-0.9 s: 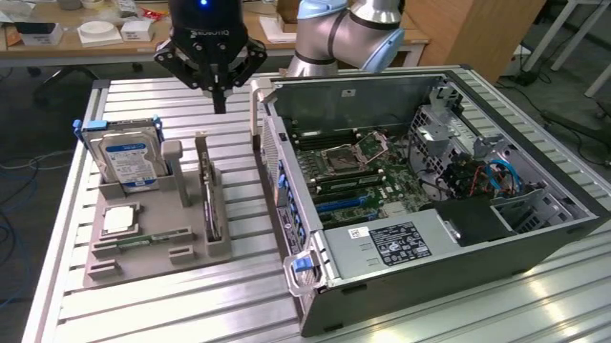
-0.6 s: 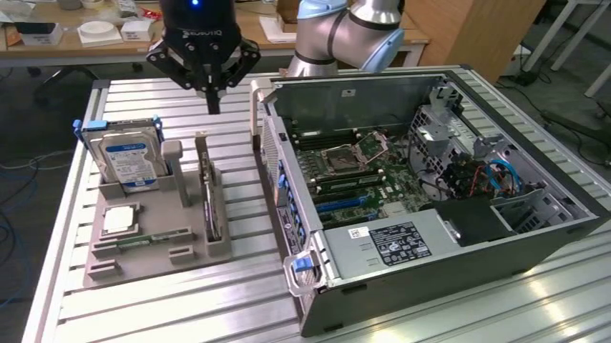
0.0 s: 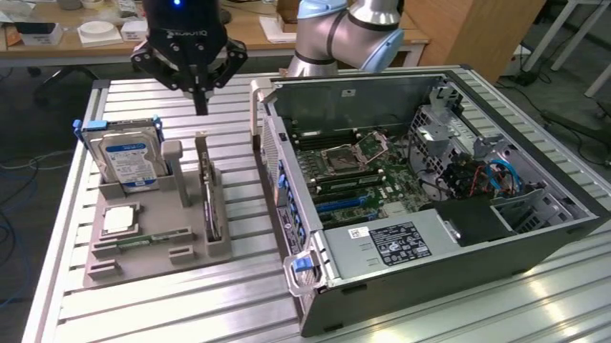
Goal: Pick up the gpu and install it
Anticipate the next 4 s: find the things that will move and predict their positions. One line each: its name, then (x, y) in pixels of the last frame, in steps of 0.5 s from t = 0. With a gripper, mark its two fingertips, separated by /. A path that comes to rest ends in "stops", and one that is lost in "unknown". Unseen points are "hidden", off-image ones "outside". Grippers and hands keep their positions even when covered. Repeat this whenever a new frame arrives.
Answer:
gripper: (203, 114)/(203, 114) (193, 115)/(193, 115) (190, 115)/(190, 115) (190, 115)/(190, 115) (190, 115)/(190, 115) (194, 115)/(187, 116) (202, 114)/(178, 116) stops

